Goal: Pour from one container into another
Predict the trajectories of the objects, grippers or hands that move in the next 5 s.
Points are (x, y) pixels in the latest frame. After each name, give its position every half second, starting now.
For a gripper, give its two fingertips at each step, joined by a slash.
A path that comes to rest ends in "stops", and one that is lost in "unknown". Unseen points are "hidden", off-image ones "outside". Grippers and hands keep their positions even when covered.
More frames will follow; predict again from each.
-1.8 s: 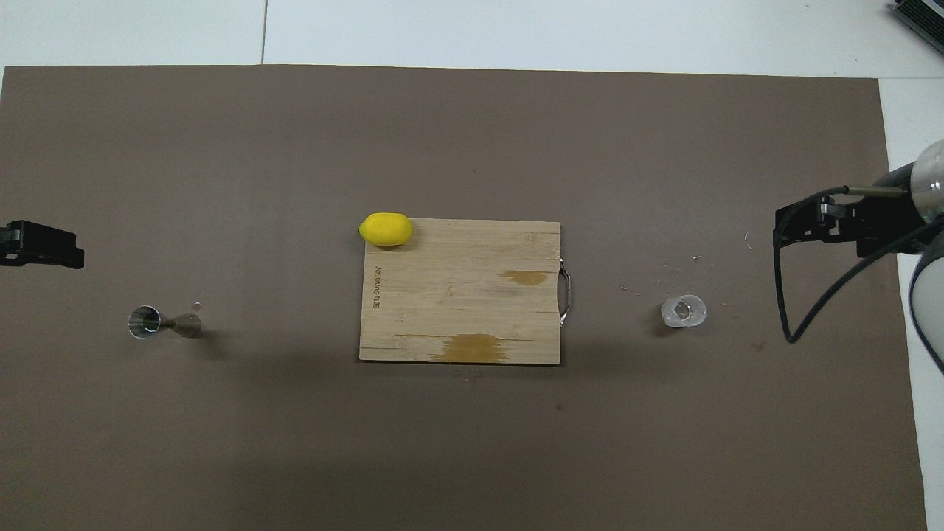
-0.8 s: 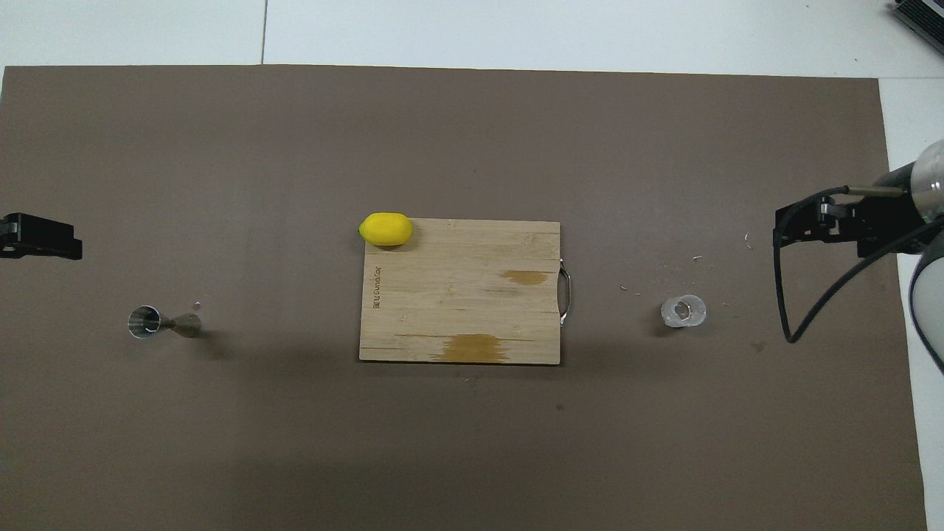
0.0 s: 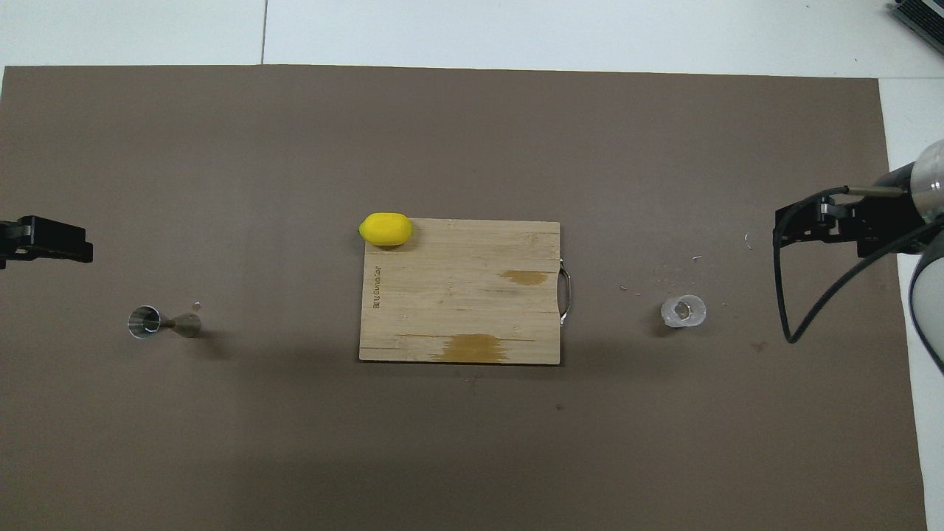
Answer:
robot's left gripper: (81, 251)/outside (142, 262)/(62, 261) (138, 281)/(59, 279) (96, 285)/(38, 269) (75, 293)/(42, 261) (84, 304)/(73, 258) (68, 306)/(67, 254) (81, 318)/(80, 264) (114, 349)/(117, 292) (125, 360)/(128, 302) (141, 356)/(145, 299)

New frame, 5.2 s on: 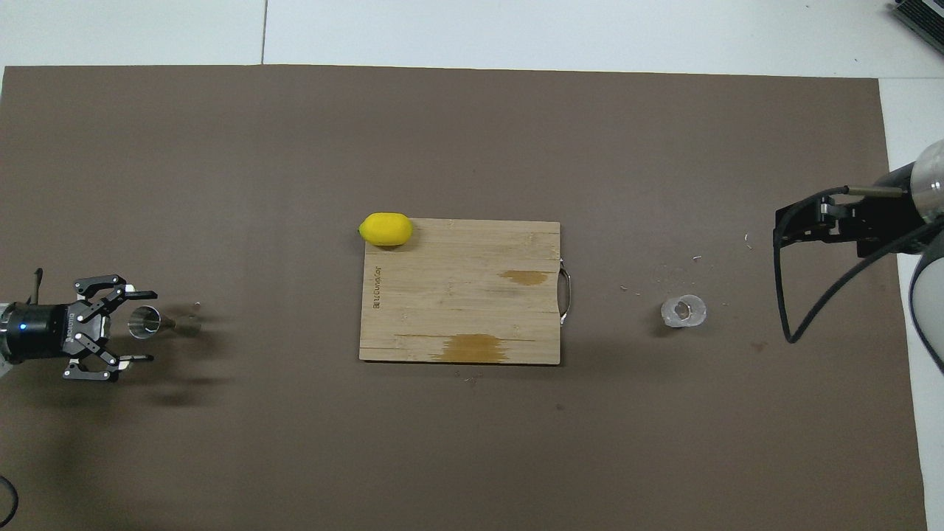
metal jigger: (162, 323) (162, 323) (162, 323) (169, 315) (191, 300) (259, 285) (406, 273) (511, 295) (531, 299) stops
robot's left gripper: (148, 354)/(152, 296) (151, 351)/(153, 295) (157, 339)/(158, 305) (156, 335)/(157, 304) (199, 310)/(201, 278) (310, 288)/(313, 257) (431, 280)/(429, 250) (537, 300)/(527, 270) (551, 310)/(539, 281) (547, 318)/(528, 274) (519, 324)/(495, 272)
robot's right gripper: (860, 247)/(780, 238) (860, 247)/(780, 238) (860, 247)/(780, 238) (859, 247)/(780, 238) (860, 247)/(780, 238) (860, 247)/(780, 238) (866, 247)/(786, 237) (880, 251)/(803, 231) (830, 277)/(774, 225) (765, 283)/(738, 225) (741, 296)/(727, 242)

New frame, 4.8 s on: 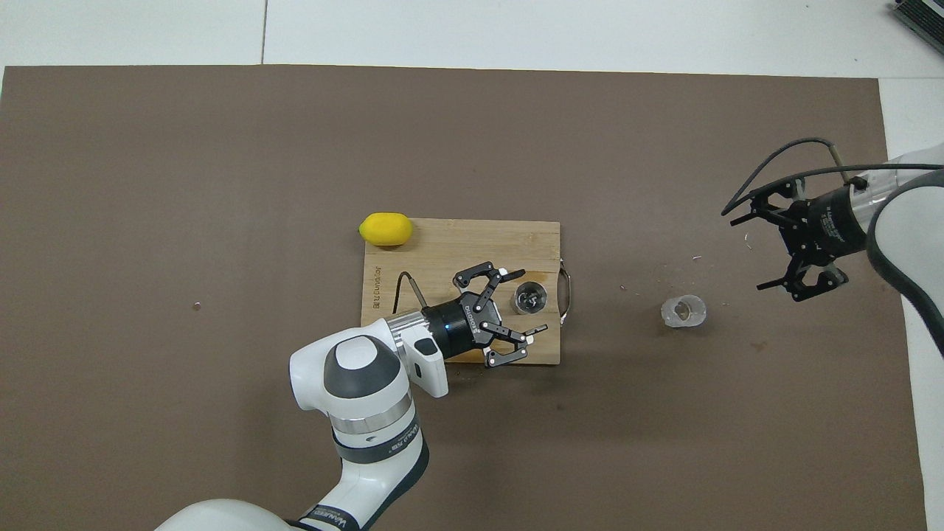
clear plastic cup: (683, 311) (683, 311) (683, 311) (683, 311) (680, 305) (659, 292) (615, 280) (603, 273) (582, 269) (560, 283) hidden
robot's left gripper: (538, 321)/(515, 268) (464, 354)/(443, 302) (337, 347)/(330, 294) (192, 324)/(193, 267) (129, 285)/(132, 226) (75, 291)/(69, 226) (48, 270)/(36, 198) (62, 253)/(28, 188) (66, 244)/(6, 203) (83, 263)/(13, 259) (75, 271)/outside
robot's right gripper: (744, 289)/(727, 234) (724, 309)/(713, 256) (706, 321)/(697, 269) (692, 326)/(681, 277) (684, 316)/(678, 289) (667, 307)/(659, 279) (620, 294)/(613, 266) (600, 283)/(593, 254) (593, 282)/(584, 252) (578, 291)/(566, 261) (583, 283)/(565, 256)

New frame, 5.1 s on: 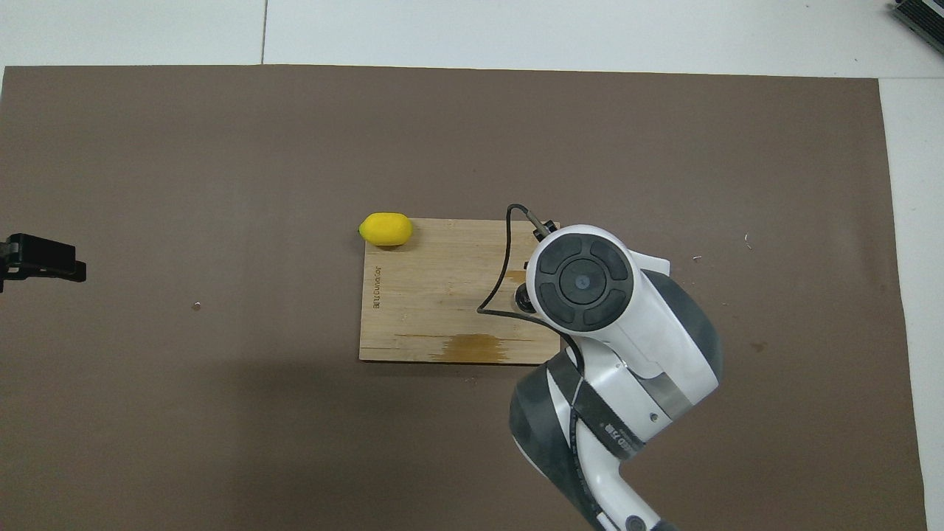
clear plastic cup: hidden (571, 264) (573, 266) (570, 268) (566, 265) (568, 265) (566, 269) hidden hidden (631, 276) (677, 298)
robot's left gripper: (72, 272)/outside (70, 267)/outside (85, 238)/(5, 248) (103, 241)/(24, 252) (102, 242)/(23, 254) stops
robot's right gripper: (585, 280)/(566, 253) (576, 282)/(554, 257) (580, 283)/(556, 260) (578, 283)/(555, 260) (570, 278)/(546, 255) (580, 277)/(555, 257) (578, 277)/(553, 256) (570, 283)/(549, 258) (585, 281)/(571, 252) (641, 288)/(634, 259) (685, 311)/(677, 284)

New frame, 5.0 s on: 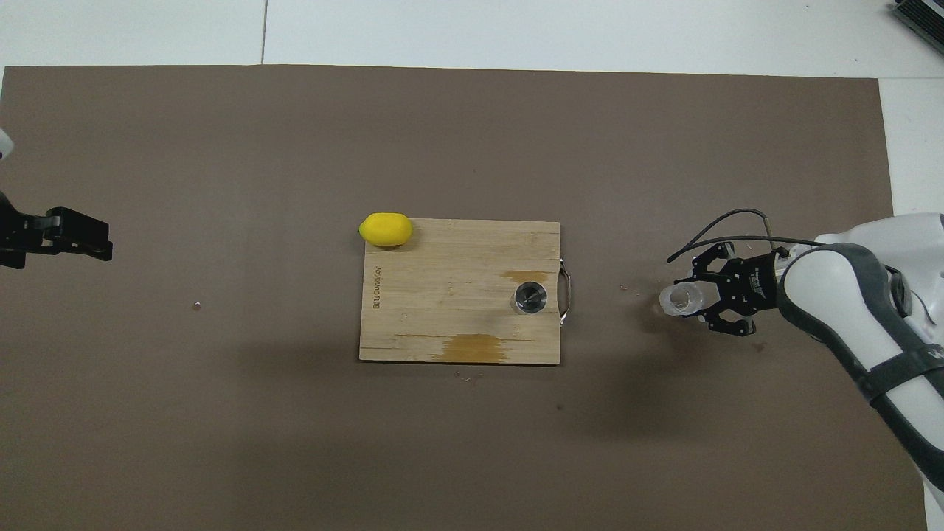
robot's right gripper: (687, 311)/(679, 284) (700, 315)/(693, 288) (709, 324)/(697, 275) (731, 340)/(703, 292) (731, 341)/(680, 313) (771, 283)/(709, 265) (846, 235)/(774, 217) (869, 236)/(792, 225) (867, 245)/(791, 236) (867, 253)/(790, 247) (869, 253)/(791, 247)

